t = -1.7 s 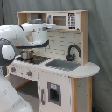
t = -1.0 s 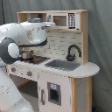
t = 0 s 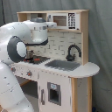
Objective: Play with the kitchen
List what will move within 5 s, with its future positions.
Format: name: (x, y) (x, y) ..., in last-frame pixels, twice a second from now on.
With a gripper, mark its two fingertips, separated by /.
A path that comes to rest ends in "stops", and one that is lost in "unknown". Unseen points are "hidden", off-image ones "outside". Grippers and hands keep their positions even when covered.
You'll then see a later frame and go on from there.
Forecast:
white toy microwave door: (63, 21) (63, 21) (62, 21) (62, 21) (61, 21) stops
gripper: (51, 23)/(51, 23) (50, 23)/(50, 23) (49, 23)/(49, 23) (48, 23)/(48, 23) (47, 24)/(47, 24) (46, 24)/(46, 24) (40, 24)/(50, 25) (39, 21)/(49, 22) (42, 14)/(52, 15) (36, 9)/(46, 11) (29, 5)/(39, 7)

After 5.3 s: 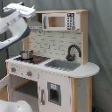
gripper: (24, 3)/(34, 6) (18, 2)/(28, 5) (15, 2)/(24, 6) (12, 2)/(22, 7) (10, 2)/(19, 8) (9, 3)/(18, 9) (8, 5)/(17, 12) (9, 8)/(18, 15) (12, 11)/(21, 19) (14, 12)/(23, 20) (16, 13)/(23, 21)

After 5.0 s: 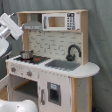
gripper: (16, 13)/(23, 21) (17, 14)/(24, 22) (19, 14)/(25, 22) (21, 13)/(27, 22) (24, 14)/(29, 23) (27, 17)/(29, 21) (29, 19)/(29, 19) (38, 19)/(38, 19) (44, 22)/(44, 22) (46, 23)/(46, 23) (48, 24)/(48, 24)

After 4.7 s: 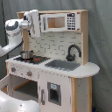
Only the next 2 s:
white toy microwave door: (60, 22) (61, 23) (61, 23) (62, 23) (63, 24)
gripper: (47, 23)/(47, 23) (48, 25)/(48, 25) (50, 27)/(50, 27) (51, 27)/(51, 27) (51, 20)/(52, 32)

